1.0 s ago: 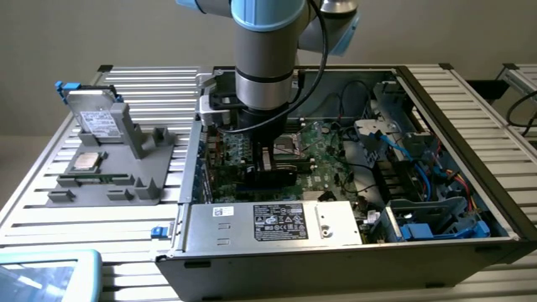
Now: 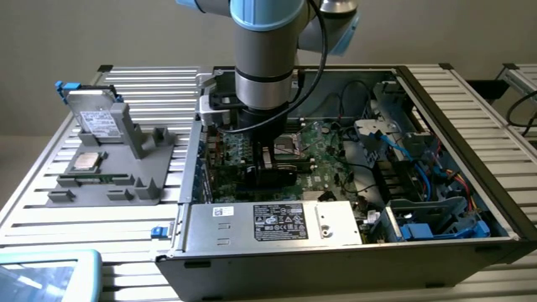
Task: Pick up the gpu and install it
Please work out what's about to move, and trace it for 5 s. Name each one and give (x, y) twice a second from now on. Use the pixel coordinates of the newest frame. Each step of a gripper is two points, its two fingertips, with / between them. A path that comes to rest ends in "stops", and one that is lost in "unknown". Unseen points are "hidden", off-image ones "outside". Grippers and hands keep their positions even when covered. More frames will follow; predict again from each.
gripper: (257, 165)/(261, 186) (258, 165)/(262, 185) (258, 164)/(262, 185) (258, 162)/(262, 182) (258, 156)/(262, 177) (257, 150)/(261, 171) (256, 150)/(260, 170) (256, 150)/(260, 170) (256, 150)/(260, 170) (257, 154)/(260, 167) (258, 159)/(259, 163)

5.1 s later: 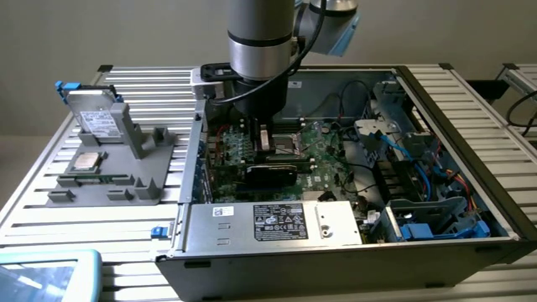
gripper: (258, 159)/(258, 162) (256, 161)/(256, 161) (251, 161)/(251, 162) (250, 161)/(250, 162) stops

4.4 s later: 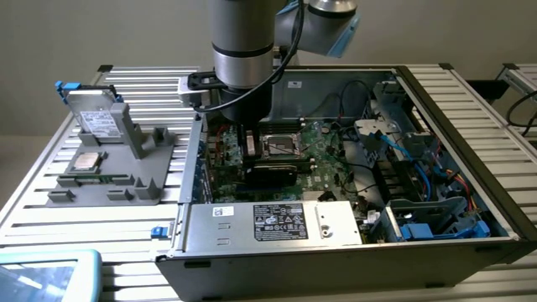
gripper: (248, 164)/(248, 165) (247, 165)/(247, 165) (247, 165)/(247, 165) (247, 165)/(247, 165) (247, 165)/(247, 166) (247, 166)/(248, 166) (247, 163)/(247, 164) (249, 160)/(249, 160) (256, 159)/(256, 159) (264, 159)/(264, 159) (264, 161)/(264, 161)

